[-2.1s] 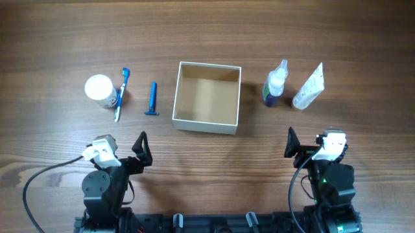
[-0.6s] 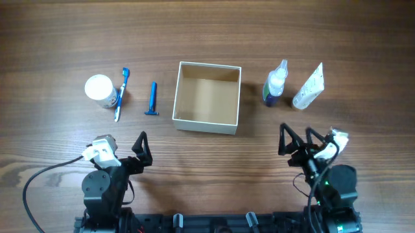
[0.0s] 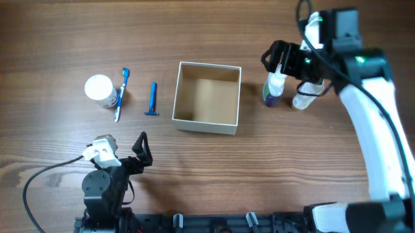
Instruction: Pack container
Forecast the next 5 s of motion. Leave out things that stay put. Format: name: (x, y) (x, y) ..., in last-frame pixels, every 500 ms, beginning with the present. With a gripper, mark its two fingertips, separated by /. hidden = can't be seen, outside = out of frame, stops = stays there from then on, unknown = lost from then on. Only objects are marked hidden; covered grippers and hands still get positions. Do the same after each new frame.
pump bottle with blue liquid: (274, 85) (274, 85) (274, 85) (274, 85) (263, 85) (220, 76) (230, 78) (234, 80) stops
white tube: (309, 89) (309, 89) (309, 89) (309, 89) (309, 89) (309, 89) (309, 89) (309, 89) (298, 89) (257, 92) (233, 94)
right gripper: (263, 60)/(280, 47) (265, 77)/(285, 73) (265, 80)/(284, 78) (265, 81)/(283, 80) (257, 84)/(271, 79) (223, 85)/(230, 65) (244, 81)/(251, 59) (277, 80)/(288, 66) (298, 90)/(311, 76) (261, 98)/(269, 78) (267, 90)/(278, 71)

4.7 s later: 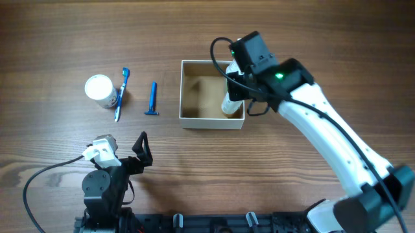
round white jar: (101, 91) (101, 91) (101, 91) (101, 91) (101, 91) (116, 79) (166, 71) (208, 86) stops
blue and white toothbrush: (121, 95) (121, 95) (121, 95) (121, 95) (121, 95) (124, 95) (127, 96) (127, 96) (126, 96) (126, 96) (156, 87)
left gripper: (143, 132)/(111, 136) (143, 132)/(111, 136) (141, 131)/(107, 135) (122, 95)/(95, 79) (117, 91)/(94, 73) (130, 87)/(112, 67) (178, 84)/(165, 58) (204, 97)/(194, 76) (173, 96)/(164, 83) (142, 95)/(135, 89) (160, 91)/(153, 87)
right gripper: (232, 92)/(240, 79) (290, 89)/(303, 66) (309, 86)/(324, 60) stops

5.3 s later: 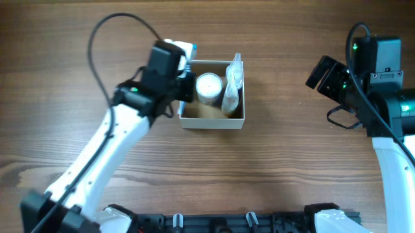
blue and white toothbrush: (187, 78) (191, 93) (187, 93) stops
blue razor: hidden hidden (152, 100) (152, 100) (178, 77) (196, 104) stops
left gripper: (190, 88)/(183, 82) (187, 96)/(179, 89) (157, 92)/(148, 82) (156, 98)/(150, 95) (182, 82)/(175, 76) (201, 92)/(193, 83) (145, 87)/(135, 64) (143, 87)/(134, 64) (143, 87)/(134, 64) (136, 96)/(125, 71) (129, 117)/(107, 102)
right gripper: (308, 85)/(324, 59) (308, 85)/(324, 59) (308, 85)/(324, 59) (308, 85)/(324, 59) (308, 85)/(324, 59) (308, 85)/(324, 59) (313, 88)/(328, 62) (313, 110)/(336, 97) (297, 137)/(332, 141) (292, 138)/(324, 141) (292, 138)/(324, 141)

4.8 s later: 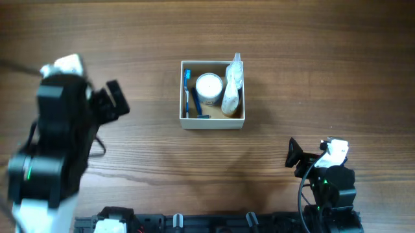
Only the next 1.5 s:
left gripper: (127, 109)/(112, 82) (133, 130)/(101, 133) (137, 135)/(108, 137) (137, 135)/(108, 137)

